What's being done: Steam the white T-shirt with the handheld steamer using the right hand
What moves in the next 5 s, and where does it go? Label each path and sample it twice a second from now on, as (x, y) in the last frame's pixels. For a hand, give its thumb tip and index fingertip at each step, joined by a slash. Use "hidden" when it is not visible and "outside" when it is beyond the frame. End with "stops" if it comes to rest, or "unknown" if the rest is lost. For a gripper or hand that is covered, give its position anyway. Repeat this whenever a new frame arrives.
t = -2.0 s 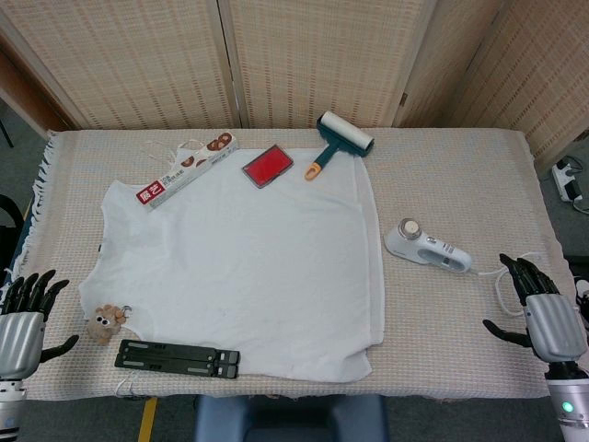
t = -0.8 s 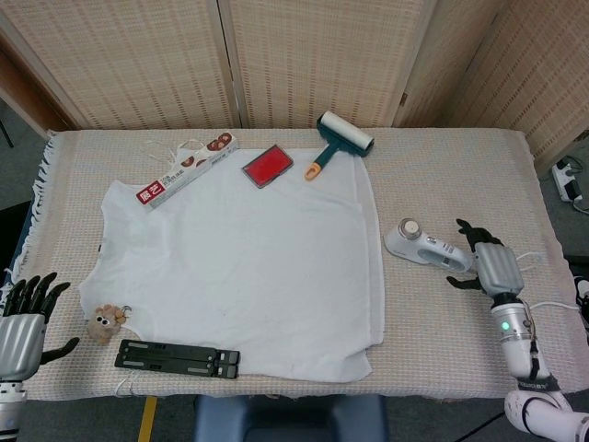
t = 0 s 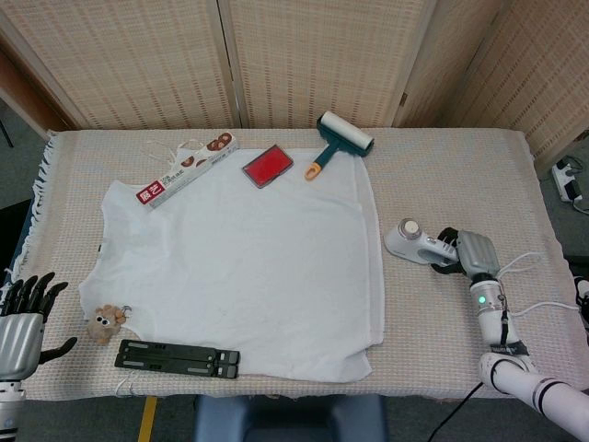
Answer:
white handheld steamer: (425, 247) (425, 247) (416, 250) (398, 253) (366, 251) (333, 253) (310, 259) (308, 262) (338, 249) (318, 268) (314, 296)
left robot hand: (76, 339)/(68, 283) (73, 340)/(63, 285) (72, 337)/(63, 282) (107, 317)/(108, 267) (174, 291)/(189, 260) (207, 298)/(218, 274) (205, 303)/(215, 278) stops
right robot hand: (432, 264)/(438, 240) (430, 255)/(432, 239) (423, 258)/(426, 240) (407, 261)/(407, 240) (381, 259)/(373, 238) (346, 259)/(337, 239) (319, 265)/(310, 246) (317, 267)/(311, 249) (347, 255)/(342, 237) (327, 273)/(320, 255) (323, 299)/(313, 282)

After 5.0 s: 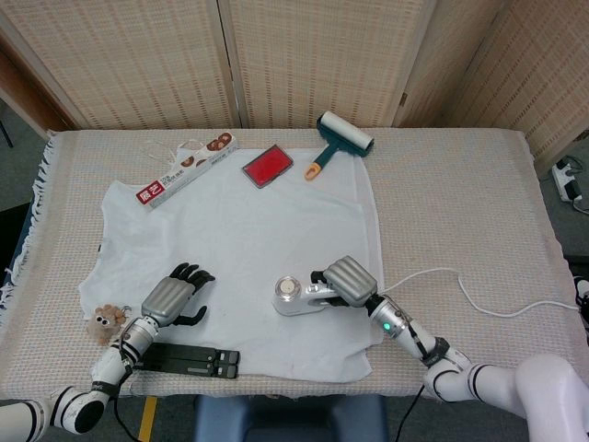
white handheld steamer: (314, 296) (334, 329) (365, 343) (354, 303) (334, 284) (349, 262) (338, 255) (334, 244) (341, 235) (342, 246) (344, 274)
right robot hand: (323, 299)/(313, 282) (347, 332)/(334, 315) (380, 349)/(368, 331) (368, 309)/(356, 290) (347, 286)/(336, 269) (361, 266)/(354, 249) (349, 258)/(340, 240) (345, 248)/(338, 231) (349, 241)/(346, 224) (349, 254)/(344, 237) (352, 281)/(346, 262)

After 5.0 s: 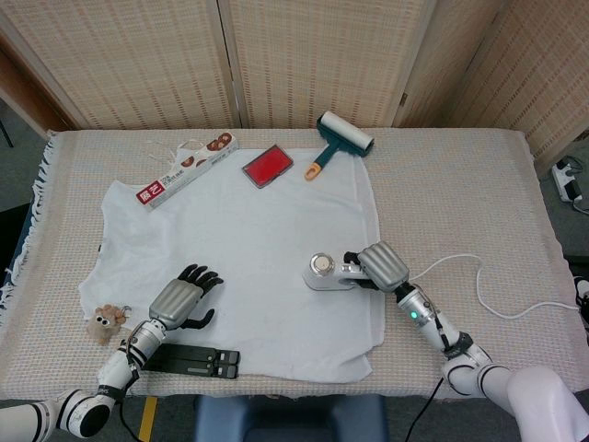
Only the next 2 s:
white handheld steamer: (344, 274) (366, 276) (421, 257) (439, 259) (439, 259)
left robot hand: (214, 309)/(224, 281) (216, 309)/(225, 275) (202, 293)/(205, 254) (186, 286)/(185, 246) (169, 277)/(165, 234)
right robot hand: (352, 281)/(346, 262) (375, 283)/(369, 265) (431, 268)/(429, 248) (448, 269)/(448, 241) (450, 278)/(454, 217)

